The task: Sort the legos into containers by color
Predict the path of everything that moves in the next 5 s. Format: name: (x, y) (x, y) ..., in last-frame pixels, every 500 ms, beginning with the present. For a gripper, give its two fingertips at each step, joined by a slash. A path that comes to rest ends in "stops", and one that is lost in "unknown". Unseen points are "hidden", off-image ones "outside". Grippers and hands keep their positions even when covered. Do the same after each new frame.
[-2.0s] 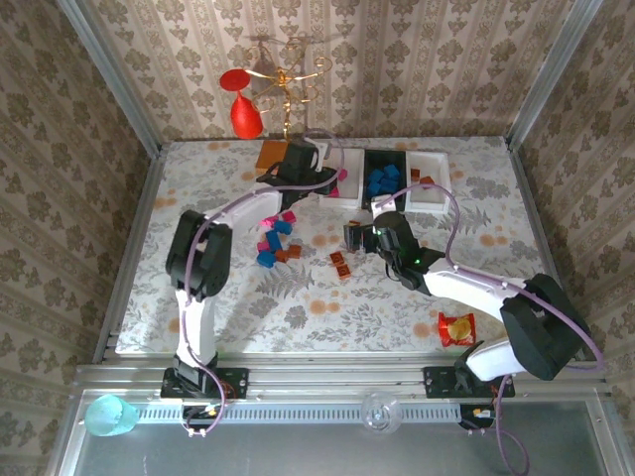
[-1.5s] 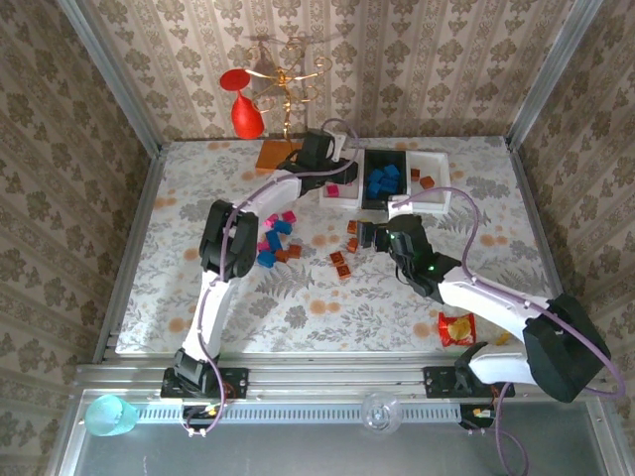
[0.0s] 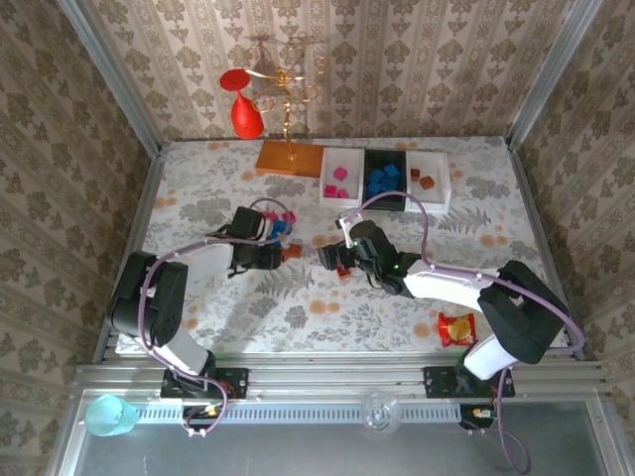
robot's left gripper: (260, 258)/(276, 259) (281, 243)/(294, 247) (340, 195)/(352, 200) (371, 176)/(383, 182) (379, 165)/(395, 174) (336, 172)/(355, 181) (266, 214)/(287, 217) (269, 215)/(289, 216) (275, 215)/(294, 217) (332, 206)/(350, 214) (362, 210)/(378, 220)
robot's right gripper: (324, 246)/(354, 232) (333, 239)/(363, 227) (388, 217)/(421, 219) (395, 213)/(429, 216) (402, 224)/(436, 227) (383, 234)/(416, 232) (344, 241)/(371, 236) (354, 242)/(372, 240) (360, 244)/(369, 243) (410, 199)/(419, 201) (424, 175)/(434, 179)

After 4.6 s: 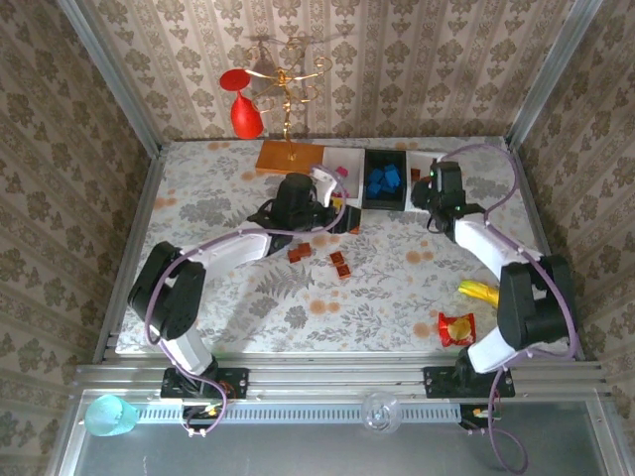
brown lego brick: (353, 227) (353, 227) (353, 227) (353, 227) hidden hidden hidden hidden hidden (429, 196) (429, 196)
robot's left gripper: (344, 204)/(362, 212) (359, 210)/(376, 220) (306, 220)/(326, 226) (283, 222)/(304, 225) (284, 224)/(304, 228) (283, 225)/(304, 229) (294, 225)/(315, 230) (354, 208)/(372, 218) (354, 214)/(372, 224) (336, 214)/(354, 223) (288, 225)/(309, 230)
robot's right gripper: (420, 188)/(429, 191) (421, 173)/(433, 178) (393, 190)/(416, 193) (342, 233)/(371, 228) (341, 228)/(366, 226) (344, 226)/(358, 226) (362, 224)/(372, 224) (424, 189)/(434, 192) (427, 176)/(440, 178) (424, 183)/(443, 186) (359, 221)/(380, 217)

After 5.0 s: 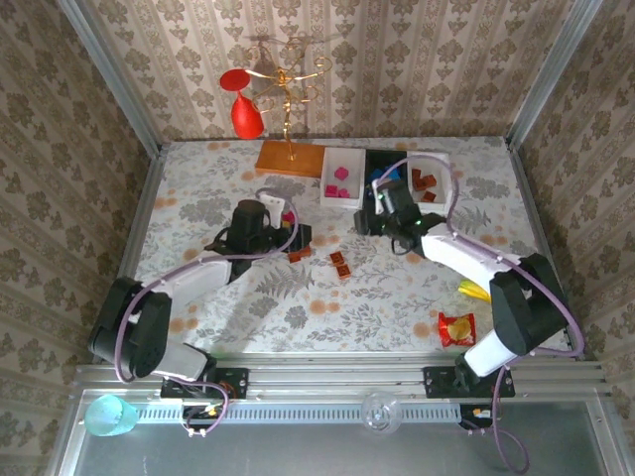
brown lego brick: (336, 258) hidden hidden hidden hidden (419, 193) hidden (418, 193) (418, 193) hidden (418, 193)
robot's left gripper: (290, 225)/(311, 229) (270, 250)/(292, 254) (273, 248)/(294, 252) (294, 243)/(314, 251) (325, 239)/(343, 250) (318, 236)/(338, 246) (268, 240)/(291, 243) (262, 240)/(285, 242) (266, 240)/(289, 242) (302, 233)/(323, 241) (310, 234)/(330, 243)
robot's right gripper: (362, 217)/(383, 214) (326, 256)/(347, 248) (330, 257)/(342, 252) (362, 222)/(373, 221) (425, 186)/(436, 189) (421, 176)/(440, 181) (342, 248)/(368, 240) (334, 272)/(355, 264) (342, 267)/(352, 263) (409, 202)/(421, 203) (426, 173)/(439, 176)

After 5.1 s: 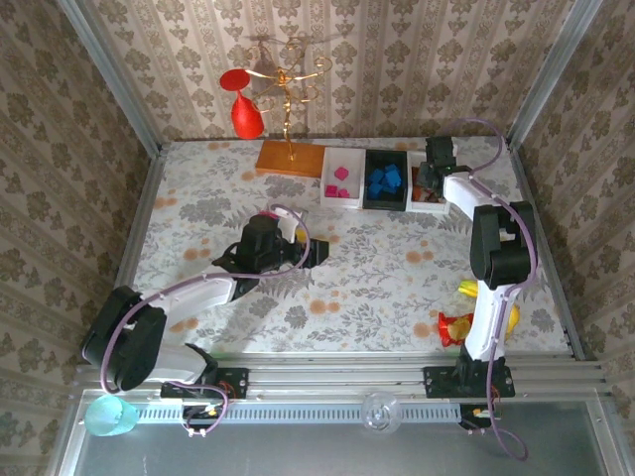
blue lego brick: hidden (283, 227) (283, 227) (283, 227) (283, 227) hidden (320, 203) (375, 173) hidden (376, 167) (376, 167)
robot's left gripper: (308, 234)/(329, 243) (277, 229)/(300, 233) (240, 237)/(265, 234) (230, 239)/(255, 235) (231, 243)/(256, 239) (232, 243)/(257, 240) (245, 240)/(268, 238) (263, 238)/(286, 239) (263, 239)/(286, 239) (246, 241)/(271, 238) (250, 243)/(270, 242)
robot's right gripper: (427, 175)/(443, 178) (394, 175)/(417, 178) (308, 227)/(327, 220) (285, 231)/(298, 225) (280, 232)/(291, 226) (281, 236)/(288, 232) (306, 222)/(312, 219) (375, 175)/(382, 176) (373, 165)/(389, 170) (319, 227)/(341, 219) (318, 241)/(340, 232)

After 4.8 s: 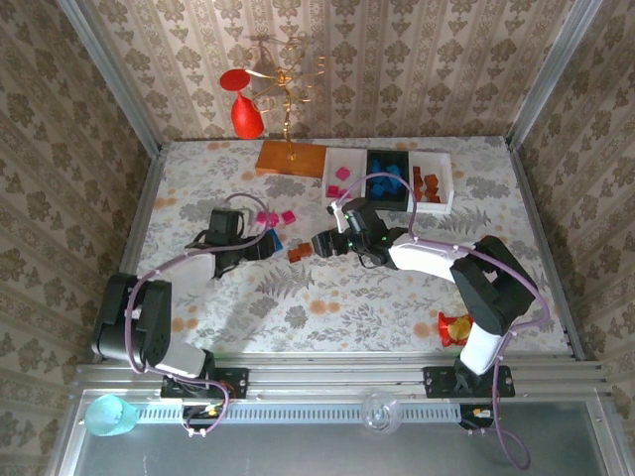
robot's left gripper: (246, 245)/(269, 243) (253, 241)/(269, 240) (254, 241)/(266, 240) (251, 243)/(267, 241) (251, 245)/(266, 243) (253, 242)/(264, 241) (301, 211)/(312, 212) (337, 180)/(348, 182) (342, 170)/(359, 172) (248, 206)/(268, 204) (247, 221)/(264, 219)
robot's right gripper: (317, 241)/(339, 232) (319, 241)/(341, 232) (320, 240)/(343, 232) (320, 240)/(343, 232) (320, 240)/(343, 232) (321, 239)/(344, 231) (359, 221)/(386, 218) (371, 227)/(400, 227) (371, 226)/(400, 226) (357, 233)/(386, 231) (353, 231)/(382, 228)

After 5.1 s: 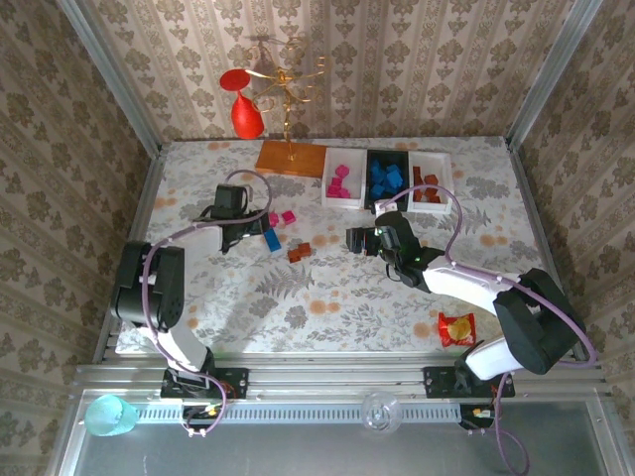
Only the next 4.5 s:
robot's left gripper: (247, 221)/(264, 219) (252, 221)/(267, 219) (255, 217)/(271, 215) (257, 217)/(270, 215) (256, 215)/(270, 213) (257, 215)/(268, 215) (258, 209)/(268, 208) (312, 183)/(322, 184) (341, 175)/(352, 177) (333, 176)/(351, 180)
robot's right gripper: (353, 231)/(382, 228) (353, 231)/(382, 228) (353, 232)/(382, 229) (353, 232)/(382, 229) (353, 232)/(382, 229) (352, 234)/(381, 231) (352, 232)/(381, 229) (376, 218)/(408, 217) (380, 225)/(411, 224) (380, 225)/(411, 224)

